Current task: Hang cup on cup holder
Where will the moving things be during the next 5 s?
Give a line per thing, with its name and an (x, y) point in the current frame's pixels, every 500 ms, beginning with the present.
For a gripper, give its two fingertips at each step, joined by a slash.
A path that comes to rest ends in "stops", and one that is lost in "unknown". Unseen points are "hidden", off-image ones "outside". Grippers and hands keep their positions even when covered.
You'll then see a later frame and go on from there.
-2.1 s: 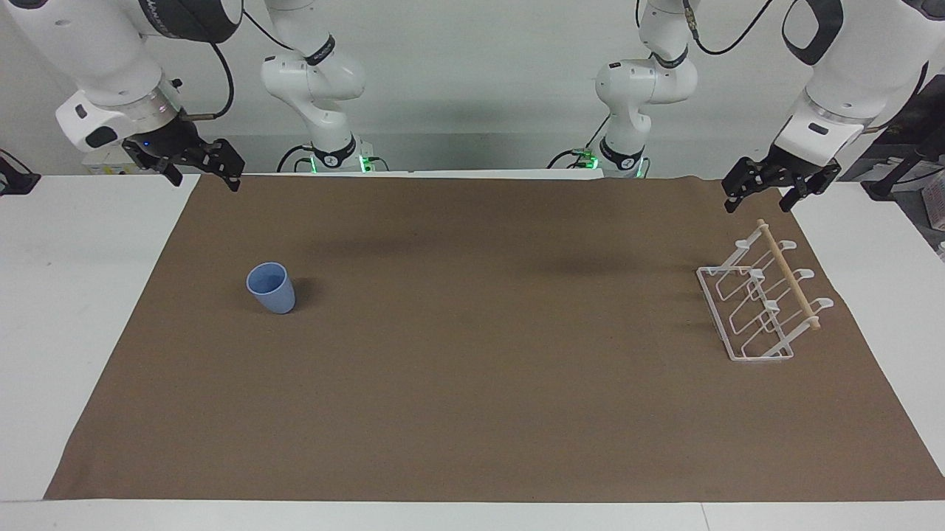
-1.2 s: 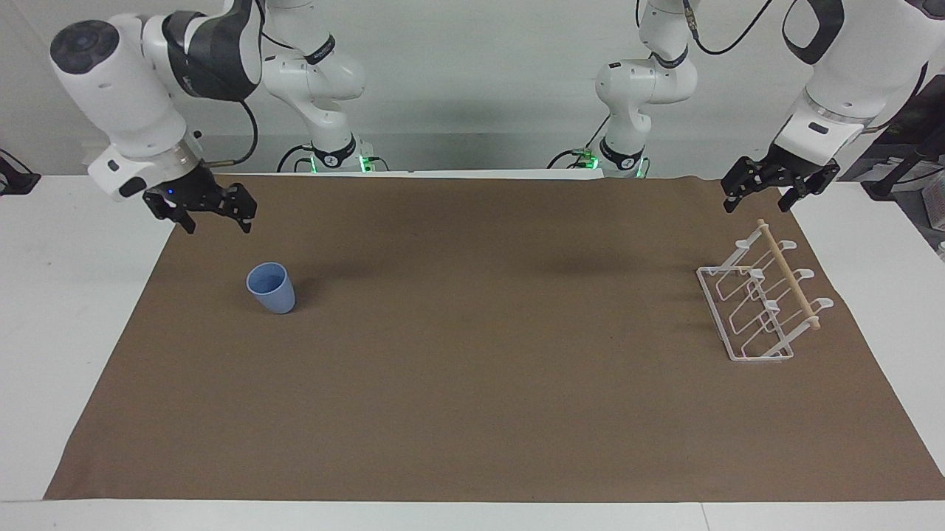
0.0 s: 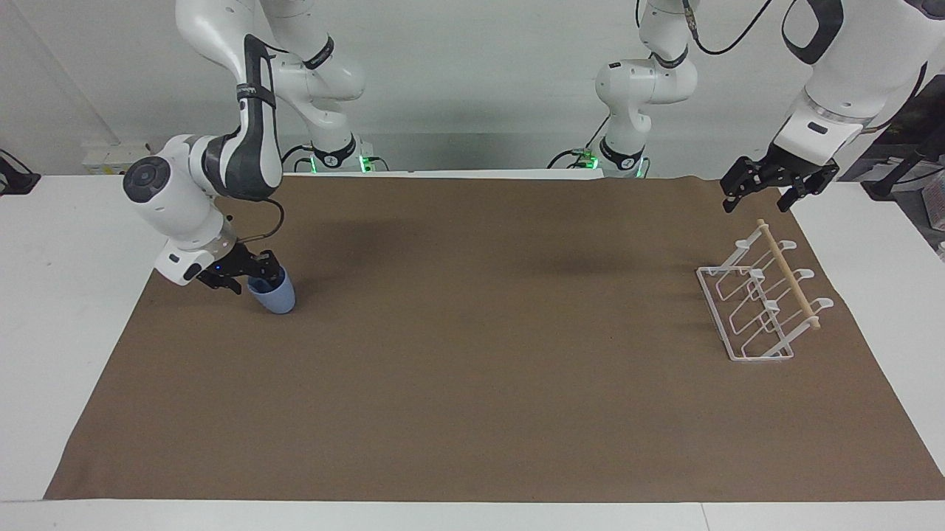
blue cup: (272, 288) (277, 286) (349, 258) (454, 222) (494, 224) (511, 223) stops
robot's left gripper: (730, 207)/(781, 206) (730, 207)/(781, 206) (730, 207)/(781, 206) (729, 202)/(779, 201) (684, 208)/(716, 192) (619, 223)/(629, 193) (574, 231)/(572, 197) (524, 239)/(518, 204) (521, 250)/(514, 214) stops
robot's right gripper: (241, 290)/(273, 283) (261, 290)/(264, 289) (332, 264)/(334, 263) (434, 227)/(436, 226) (488, 228)/(489, 227) (494, 228)/(496, 227) (494, 228)/(496, 227) (494, 228)/(496, 227) (494, 228)/(496, 227) (494, 228)/(495, 228) (482, 230)/(501, 226)

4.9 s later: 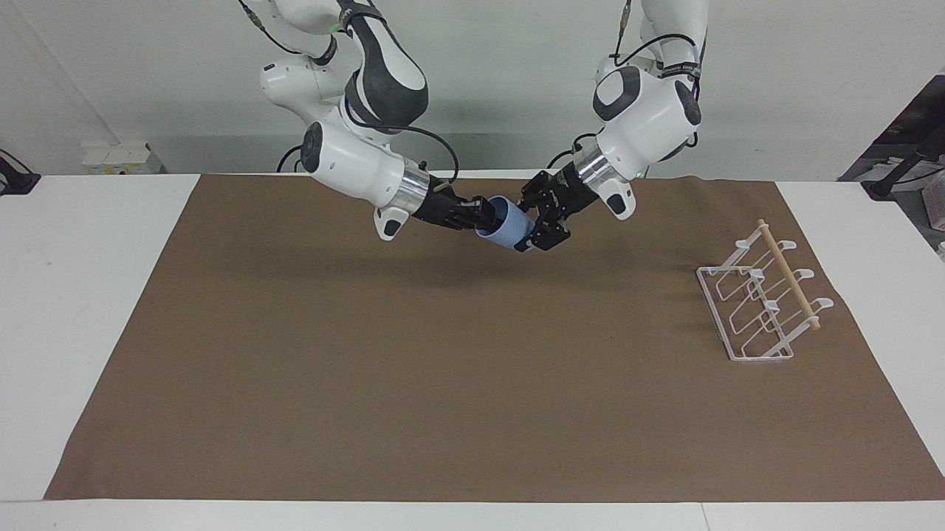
blue cup: (505, 223) (527, 239) (612, 255) (727, 250) (774, 258) (793, 277) (793, 287) (819, 286) (814, 291) (805, 301) (793, 302)
robot's left gripper: (519, 248)/(512, 220) (541, 259)/(532, 232) (643, 268)/(632, 242) (766, 255)/(748, 230) (796, 269)/(779, 241) (818, 284)/(801, 255) (815, 298)/(801, 267) (839, 296)/(826, 264) (836, 301)/(823, 268) (823, 314)/(813, 281) (809, 314)/(800, 281)
robot's right gripper: (489, 229)/(499, 227) (439, 237)/(471, 231) (327, 240)/(368, 237) (227, 187)/(277, 194) (195, 171)/(249, 177) stops

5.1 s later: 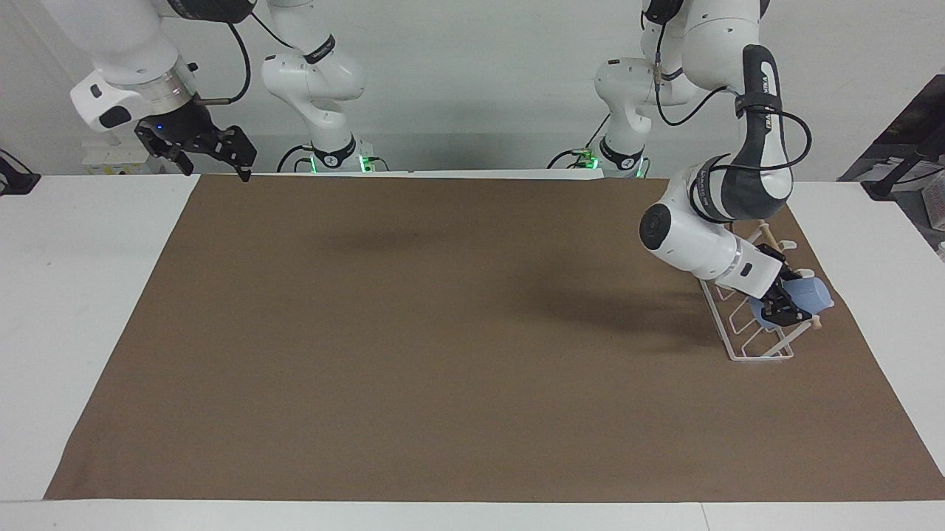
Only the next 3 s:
blue cup: (791, 302) (776, 303) (757, 320) stops
robot's left gripper: (807, 314)/(798, 281) (789, 314)/(781, 280) (787, 315)/(777, 274) (800, 300)/(795, 254) (787, 278)/(790, 235) (757, 253)/(785, 222) (751, 239)/(799, 231)

